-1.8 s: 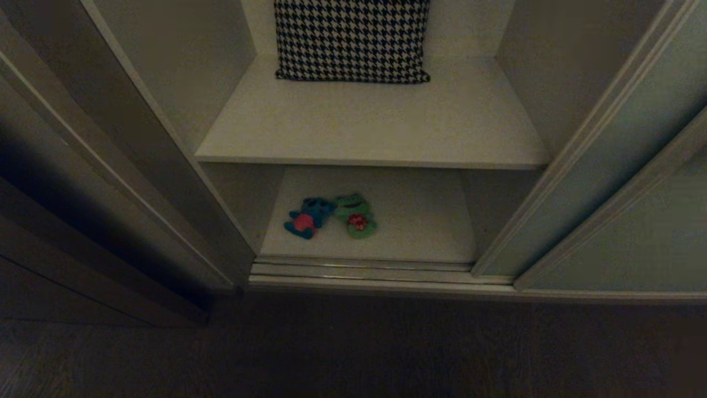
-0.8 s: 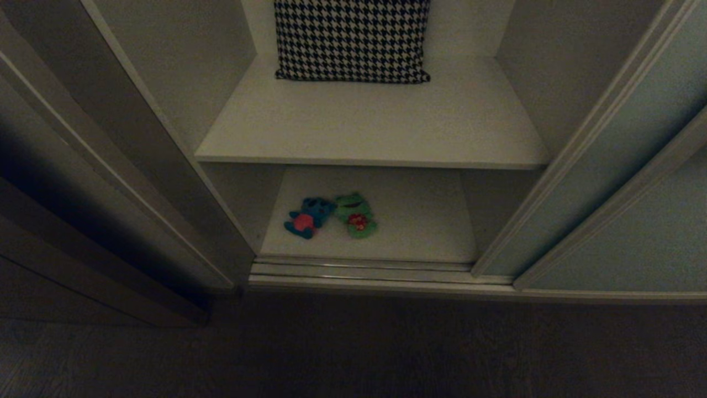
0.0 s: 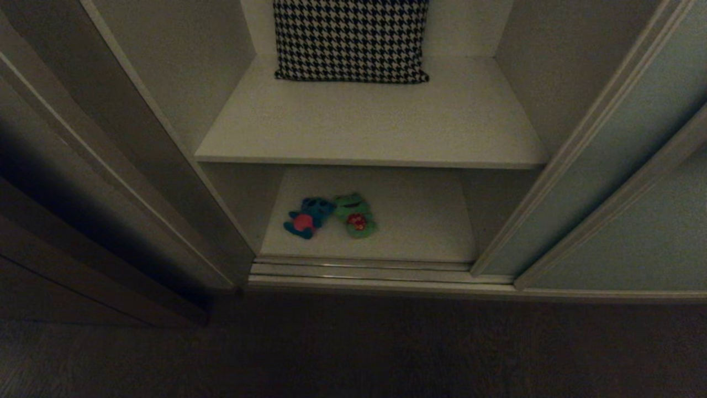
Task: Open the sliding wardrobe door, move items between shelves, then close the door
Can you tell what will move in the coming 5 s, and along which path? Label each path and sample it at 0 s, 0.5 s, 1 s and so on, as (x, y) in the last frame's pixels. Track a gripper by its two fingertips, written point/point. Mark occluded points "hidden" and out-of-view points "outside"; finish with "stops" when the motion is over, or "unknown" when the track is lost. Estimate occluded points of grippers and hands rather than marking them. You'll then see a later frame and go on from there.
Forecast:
pale green sliding wardrobe door: (644, 231) (630, 205) (617, 178) (590, 158) (561, 147) (536, 142) (516, 137) (504, 134) (499, 134) stops
robot's right gripper: outside (686, 121)/(687, 121) (632, 122)/(633, 122) (677, 138)/(678, 138) outside outside outside outside outside outside outside

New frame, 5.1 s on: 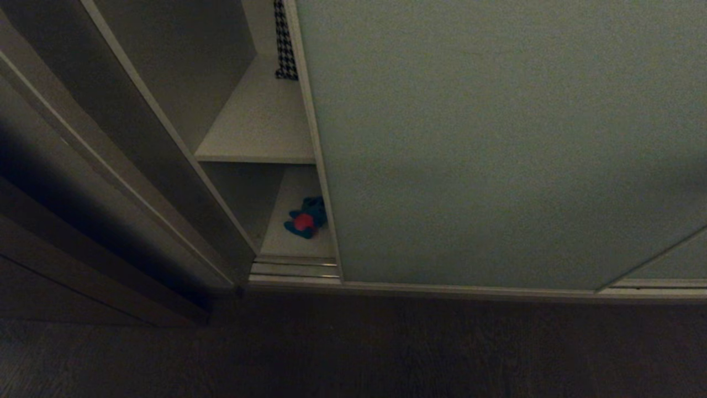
pale green sliding wardrobe door: (497, 134) (497, 134) (497, 134) (491, 132) (472, 129) (450, 126) (434, 124) (423, 122) stops

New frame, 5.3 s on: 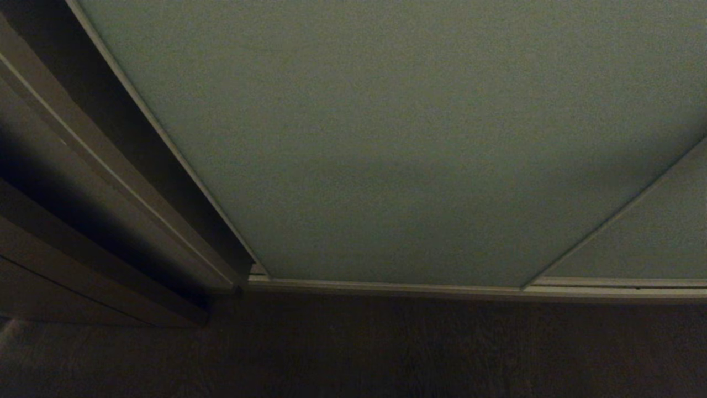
pale green sliding wardrobe door: (415, 121) (405, 119) (394, 118) stops

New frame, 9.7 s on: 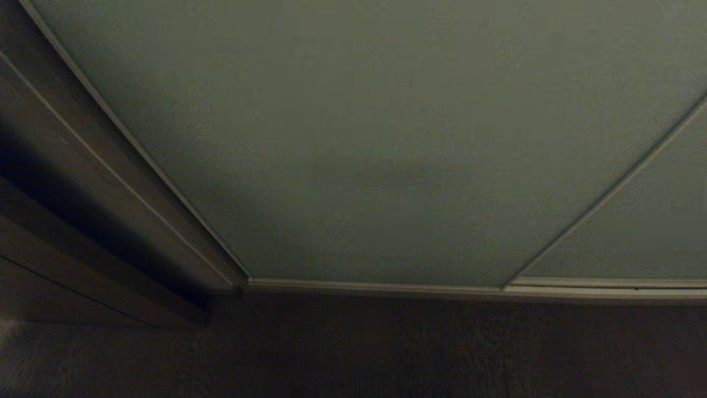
pale green sliding wardrobe door: (390, 117) (390, 117) (390, 117) (391, 117) (394, 118) (404, 119) (420, 121) (439, 124) (453, 126) (462, 127) (476, 130)

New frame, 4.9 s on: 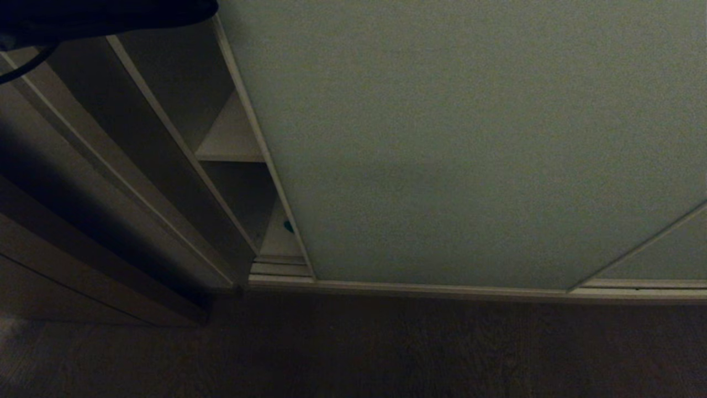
pale green sliding wardrobe door: (468, 128) (496, 134) (525, 140) (551, 145) (567, 149) (582, 155) (594, 160) (603, 165) (608, 169) (613, 172) (614, 172)
robot's left gripper: outside (268, 1)/(269, 0) outside (158, 31)/(159, 31) (27, 132)/(28, 132) outside outside outside outside stops

